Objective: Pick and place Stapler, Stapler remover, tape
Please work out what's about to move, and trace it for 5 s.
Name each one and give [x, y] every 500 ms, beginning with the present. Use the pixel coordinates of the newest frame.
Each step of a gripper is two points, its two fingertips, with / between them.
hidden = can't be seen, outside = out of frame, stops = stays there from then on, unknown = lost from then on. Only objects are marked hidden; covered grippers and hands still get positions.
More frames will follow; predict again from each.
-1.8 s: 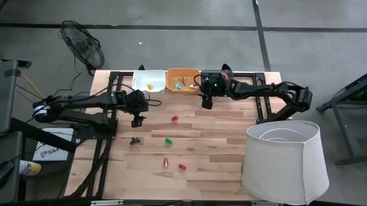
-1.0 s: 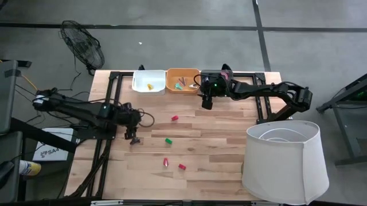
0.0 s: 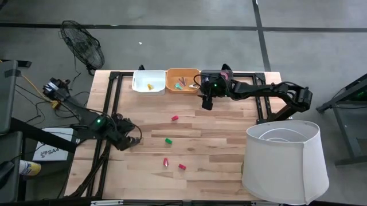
black staple remover: [135, 141] hidden hidden hidden [142, 137] stops
robot's left gripper: [130, 127]/[133, 136] [130, 136]/[134, 145] [132, 136]/[137, 145] [134, 136]/[137, 142] [136, 137]/[137, 139] [138, 138]/[138, 138] [138, 136]/[139, 141] [137, 133]/[140, 141] [139, 134]/[141, 139] [140, 135]/[141, 138] [141, 136]/[142, 138]
robot's right gripper: [198, 96]/[199, 89] [197, 96]/[199, 90] [197, 97]/[198, 91] [196, 100]/[197, 93] [194, 102]/[195, 96] stops

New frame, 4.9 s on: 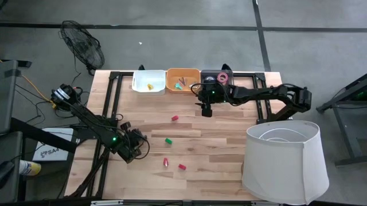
black staple remover: [144, 138] [145, 137] [146, 135] [147, 134] [148, 131] [149, 123] [154, 117] [156, 116] stops
robot's left gripper: [141, 136]/[142, 138] [142, 135]/[143, 137] [143, 133]/[144, 135] [144, 132]/[144, 134] [145, 131]/[146, 133] [145, 121]/[146, 123] [149, 115]/[150, 116] [152, 114]/[152, 116] stops
robot's right gripper: [195, 104]/[196, 97] [195, 104]/[196, 97] [195, 104]/[196, 97] [195, 104]/[196, 97] [197, 102]/[198, 96] [200, 99]/[202, 93] [201, 98]/[203, 92] [201, 99]/[202, 92] [200, 99]/[201, 93] [197, 100]/[198, 94] [193, 105]/[193, 99]

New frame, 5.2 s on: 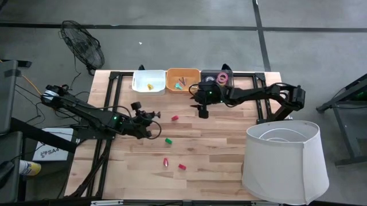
black staple remover: [158, 115] [162, 110] [166, 109] [166, 109] [168, 107] [171, 106] [173, 105] [173, 105] [174, 104] [177, 106] [177, 106]
robot's left gripper: [153, 112]/[154, 114] [158, 108]/[158, 109] [161, 106]/[162, 108] [162, 106]/[162, 108] [163, 103]/[163, 105] [167, 102]/[167, 104] [168, 102]/[168, 104] [168, 101]/[168, 103] [170, 101]/[170, 103] [172, 103]/[172, 105] [172, 103]/[172, 105]
robot's right gripper: [190, 106]/[190, 99] [187, 110]/[187, 103] [187, 111]/[186, 104] [187, 112]/[186, 105] [184, 112]/[183, 103] [180, 112]/[178, 101] [175, 114]/[174, 104] [173, 108]/[174, 98] [174, 109]/[174, 99] [173, 113]/[173, 104] [173, 112]/[173, 104]

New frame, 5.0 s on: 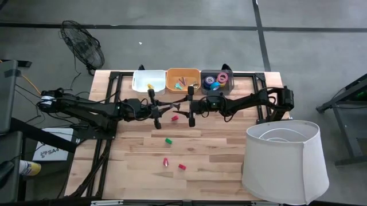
black staple remover: [177, 106] [177, 107] [177, 107] [177, 103] [179, 96] [185, 81] [185, 74] [186, 73] [187, 76] [186, 81] [186, 85]
robot's left gripper: [172, 103]/[172, 105] [172, 103]/[172, 105] [171, 103]/[172, 106] [171, 103]/[171, 106] [168, 100]/[169, 107] [158, 92]/[160, 99] [150, 92]/[152, 98] [147, 93]/[150, 99] stops
robot's right gripper: [173, 112]/[173, 104] [173, 111]/[173, 105] [173, 111]/[173, 105] [174, 109]/[174, 103] [175, 101]/[176, 95] [183, 84]/[185, 79] [184, 78]/[186, 74] [187, 77]/[189, 74] [187, 78]/[189, 74] stops

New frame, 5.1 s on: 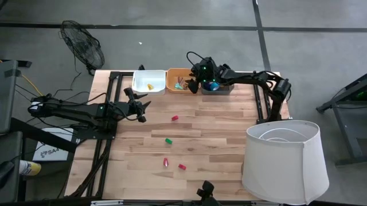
robot's left gripper: [147, 94]/[150, 100] [148, 94]/[150, 101] [148, 95]/[151, 101] [151, 98]/[153, 105] [159, 99]/[161, 105] [167, 96]/[169, 103] [173, 98]/[175, 104] [174, 103]/[175, 109] [174, 106]/[174, 112] [174, 111]/[175, 117] [175, 113]/[176, 119]
robot's right gripper: [186, 80]/[189, 75] [186, 80]/[189, 74] [190, 84]/[193, 78] [197, 94]/[200, 87] [201, 102]/[204, 95] [211, 106]/[213, 98] [218, 111]/[220, 104] [220, 113]/[220, 105] [226, 109]/[228, 101] [231, 109]/[233, 101] [230, 111]/[231, 103]

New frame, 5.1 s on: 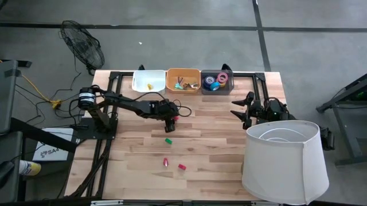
small red stapler: [175, 118] hidden hidden hidden hidden hidden [157, 87] [158, 89] hidden hidden [158, 89]
robot's left gripper: [175, 113]/[176, 119] [176, 113]/[177, 119] [176, 114]/[176, 117] [165, 97]/[166, 100] [154, 82]/[155, 84] [156, 83]/[157, 86] [157, 82]/[158, 86] [157, 84]/[158, 90] [164, 106]/[162, 112] [169, 123]/[164, 130] [171, 135]/[165, 142]

